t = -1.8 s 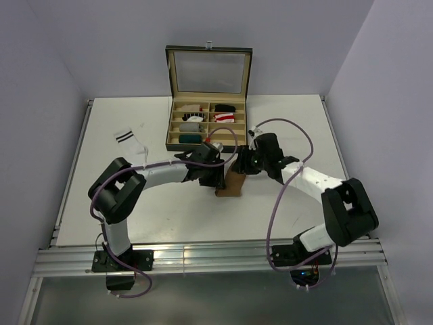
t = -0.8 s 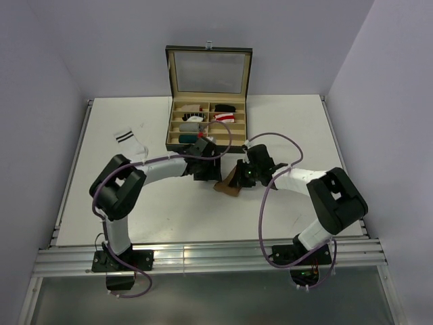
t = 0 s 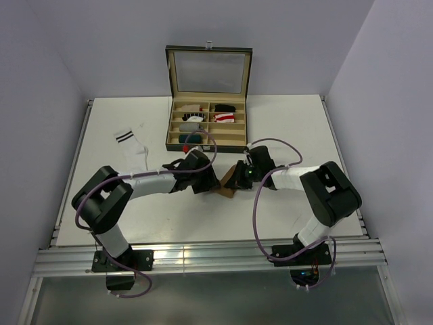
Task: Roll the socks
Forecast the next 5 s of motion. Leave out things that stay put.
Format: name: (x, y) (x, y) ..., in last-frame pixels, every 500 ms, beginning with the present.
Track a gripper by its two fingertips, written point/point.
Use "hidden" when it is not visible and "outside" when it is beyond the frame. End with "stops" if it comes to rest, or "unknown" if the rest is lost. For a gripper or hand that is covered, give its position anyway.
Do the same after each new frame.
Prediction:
brown sock: (229, 183) (230, 186) (229, 186) (230, 186) (232, 186) (234, 186) (236, 186) (237, 186) (238, 185) (238, 184) (232, 184)
robot's left gripper: (209, 189)/(220, 185) (215, 184)/(225, 181) (216, 183)/(226, 181) (213, 181)/(226, 179) (208, 176)/(223, 170) (217, 180)/(231, 175) (219, 184)/(231, 182) (226, 183)/(231, 182) (226, 182)/(230, 181) (224, 182)/(229, 181) (218, 180)/(222, 180)
robot's right gripper: (226, 187)/(226, 187) (229, 183)/(236, 185) (223, 192)/(232, 189) (226, 190)/(226, 190) (231, 192)/(231, 192) (233, 193)/(233, 193) (233, 193)/(233, 193) (234, 192)/(234, 192) (243, 181)/(248, 184) (243, 175)/(246, 176) (237, 168)/(243, 169)

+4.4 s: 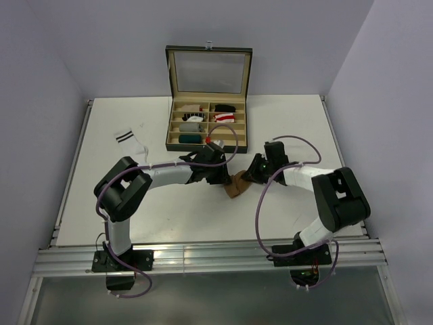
brown sock: (238, 184) (233, 184) (228, 184) (226, 184) (226, 182) (230, 180) (232, 179) (233, 179) (232, 179) (229, 179) (223, 181)
robot's left gripper: (225, 182)/(229, 182) (218, 180)/(223, 180) (217, 180)/(222, 179) (217, 180)/(222, 179) (212, 179)/(221, 177) (202, 177)/(218, 169) (212, 180)/(226, 174) (220, 178)/(230, 174) (222, 177)/(233, 174) (223, 177)/(234, 175) (219, 175)/(231, 172)
robot's right gripper: (244, 177)/(247, 178) (239, 169)/(244, 171) (225, 185)/(233, 183) (220, 190)/(228, 185) (223, 186)/(223, 186) (228, 184)/(229, 184) (231, 185)/(231, 186) (232, 183)/(235, 185) (232, 183)/(242, 181) (227, 187)/(238, 182) (230, 183)/(230, 183)

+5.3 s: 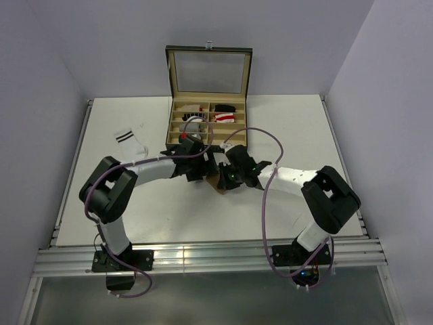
brown sock: (216, 183) (212, 187) (212, 187) (214, 186) hidden hidden hidden hidden (216, 167) (231, 131) (230, 128)
robot's left gripper: (203, 178)/(220, 172) (193, 182)/(208, 176) (196, 185)/(209, 180) (201, 182)/(212, 178) (202, 181)/(214, 178) (203, 181)/(214, 178) (202, 179)/(213, 175) (180, 170)/(197, 161) (139, 138)/(157, 126) (108, 147)/(130, 136) (99, 150)/(122, 136)
robot's right gripper: (220, 187)/(220, 187) (214, 191)/(214, 191) (214, 191)/(214, 191) (216, 186)/(221, 186) (209, 190)/(223, 181) (207, 194)/(219, 183) (210, 186)/(212, 184) (211, 190)/(214, 187) (217, 166)/(221, 163) (230, 129)/(233, 126) (230, 128)/(232, 123)

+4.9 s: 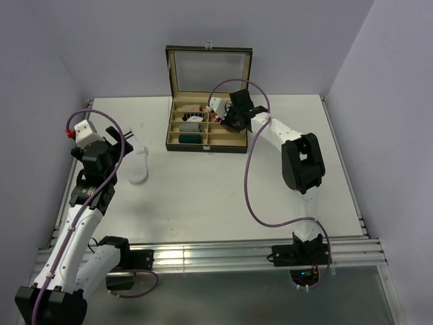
robot's right gripper: (231, 127)/(233, 123) (228, 131)/(230, 127) (227, 133)/(228, 129) (227, 135)/(228, 128) (229, 135)/(230, 127) (228, 135)/(230, 126) (229, 135)/(230, 125) (228, 137)/(229, 128) (226, 133)/(227, 126) (224, 125)/(224, 124) (228, 129)/(228, 129)

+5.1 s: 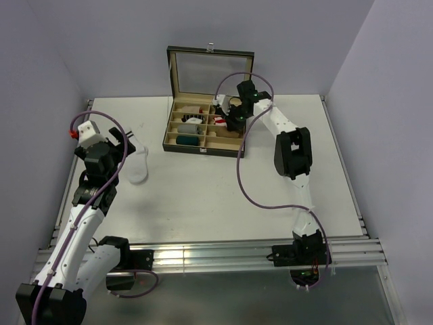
white sock with black stripes: (135, 155) (135, 155) (135, 155) (135, 155) (135, 155) (135, 155) (135, 155) (135, 156) (153, 167) (186, 187) (194, 192)
robot's left gripper: (103, 149)/(125, 136) (103, 149)/(125, 136) (103, 148)/(124, 136) (100, 147)/(122, 135) (109, 152)/(130, 140) (114, 157)/(136, 146) (116, 158)/(137, 147) (133, 159)/(152, 150) (147, 176)/(165, 165) (230, 178)/(246, 168) (190, 150)/(209, 142)
robot's right gripper: (228, 131)/(228, 131) (227, 133)/(227, 133) (229, 121)/(230, 121) (232, 115)/(236, 112) (239, 140)/(247, 141) (233, 158)/(241, 160) (225, 146)/(233, 147) (233, 150)/(242, 150) (243, 157)/(253, 157) (256, 155)/(265, 155) (231, 185)/(238, 183)

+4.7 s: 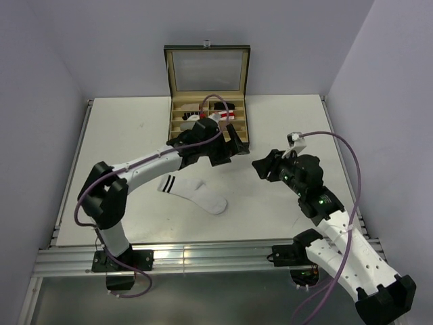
white sock with black stripes: (194, 192) (194, 192) (204, 189) (216, 187) (223, 186) (224, 178) stops
robot's left gripper: (231, 160)/(248, 151) (151, 149)/(171, 139) (127, 162)/(148, 153) (127, 162)/(148, 153) (127, 161)/(148, 152) (126, 161)/(148, 152) (126, 161)/(147, 152) (126, 161)/(147, 152) (126, 161)/(147, 152) (131, 164)/(151, 155) (161, 177)/(179, 169)
robot's right gripper: (253, 162)/(261, 161) (212, 205)/(219, 202) (212, 211)/(220, 208) (245, 181)/(254, 181) (219, 180)/(228, 179) (224, 175)/(234, 173) (210, 180)/(221, 173) (202, 205)/(210, 195) (199, 203)/(204, 195) (202, 195)/(202, 195) (201, 199)/(201, 199)

